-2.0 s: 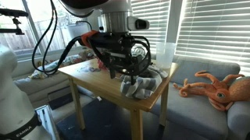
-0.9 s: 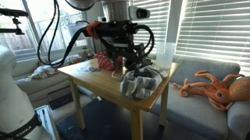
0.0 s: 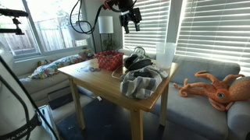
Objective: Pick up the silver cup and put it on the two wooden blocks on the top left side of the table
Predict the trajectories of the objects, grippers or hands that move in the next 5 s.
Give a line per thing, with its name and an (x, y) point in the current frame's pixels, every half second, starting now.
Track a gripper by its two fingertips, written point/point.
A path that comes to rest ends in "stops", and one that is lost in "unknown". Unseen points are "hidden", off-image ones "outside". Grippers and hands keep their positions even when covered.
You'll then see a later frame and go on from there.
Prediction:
silver cup: (138, 52) (138, 52) (138, 52) (138, 52) (138, 52) (138, 53) (136, 54) (136, 54) (135, 52) (134, 51) (134, 47)
gripper: (138, 31)/(128, 33) (143, 34)/(136, 38) (144, 33)/(136, 37) (142, 38)/(136, 40) (141, 41)/(137, 43) (140, 46)/(136, 48) (138, 47)/(136, 51) (140, 46)/(136, 50) (141, 48)/(137, 51) (140, 47)/(139, 47) (139, 42)/(139, 42)

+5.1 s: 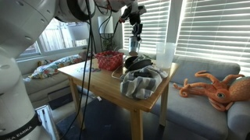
silver cup: (134, 46) (135, 30) (127, 18) (117, 14) (112, 14) (110, 18) (106, 25) (105, 30) (104, 32) (104, 36) (104, 41)
gripper: (139, 40)/(139, 41) (141, 22)/(141, 22) (132, 11)/(132, 11) (122, 8)/(122, 8) (118, 8)/(118, 8) (118, 10)/(117, 10) (112, 19)/(111, 19) (110, 28)/(109, 28) (110, 28)/(110, 28) (110, 32)/(109, 32) (110, 36)/(109, 36)

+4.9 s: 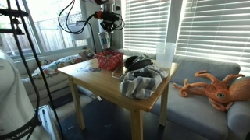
silver cup: (104, 40) (105, 43) (104, 44) (105, 45) stops
gripper: (110, 36)/(109, 35) (110, 38)/(109, 38) (109, 39)/(109, 39) (111, 41)/(110, 41) (111, 42)/(110, 42) (111, 42)/(110, 42) (111, 42)/(110, 42) (114, 42)/(108, 41) (116, 42)/(107, 39) (117, 43)/(108, 40) (119, 44)/(110, 41)

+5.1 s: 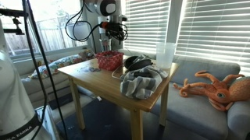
gripper: (120, 44)/(110, 42) (120, 44)/(111, 42) (120, 44)/(111, 42) (119, 43)/(110, 41) (119, 44)/(110, 41) (120, 45)/(111, 42) (119, 44)/(110, 42) (119, 43)/(110, 41) (116, 36)/(107, 33) (106, 24)/(95, 23) (105, 22)/(93, 22)

